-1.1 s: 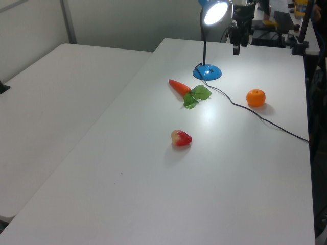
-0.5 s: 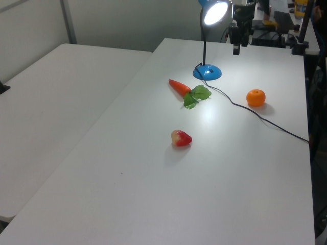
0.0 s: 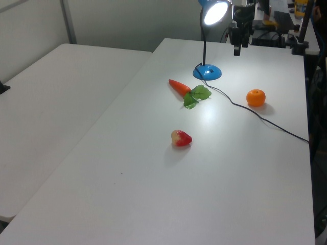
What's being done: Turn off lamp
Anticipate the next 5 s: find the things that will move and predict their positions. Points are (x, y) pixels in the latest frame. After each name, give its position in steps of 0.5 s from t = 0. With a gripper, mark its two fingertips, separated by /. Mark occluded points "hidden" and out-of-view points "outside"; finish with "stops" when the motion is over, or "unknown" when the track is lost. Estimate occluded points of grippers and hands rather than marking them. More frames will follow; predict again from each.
gripper: (245, 47)/(237, 55) (245, 47)/(238, 55) (246, 50)/(240, 56) (242, 52)/(242, 52) (238, 52)/(238, 52) (236, 44)/(236, 44) (227, 37)/(227, 37) (220, 42)/(220, 42) (217, 46)/(217, 46) (219, 52)/(218, 52) (218, 60)/(218, 60)

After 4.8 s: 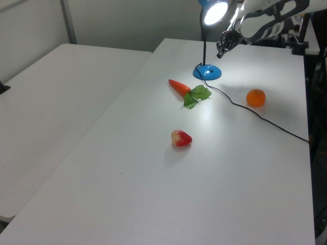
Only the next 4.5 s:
gripper: (219, 57)/(219, 57) (216, 61)/(215, 61) (214, 64)/(214, 64) (213, 67)/(213, 67) (212, 69)/(212, 69) (212, 70)/(212, 70) (212, 70)/(212, 71) (213, 70)/(213, 70) (225, 67)/(225, 67) (231, 57)/(229, 60)

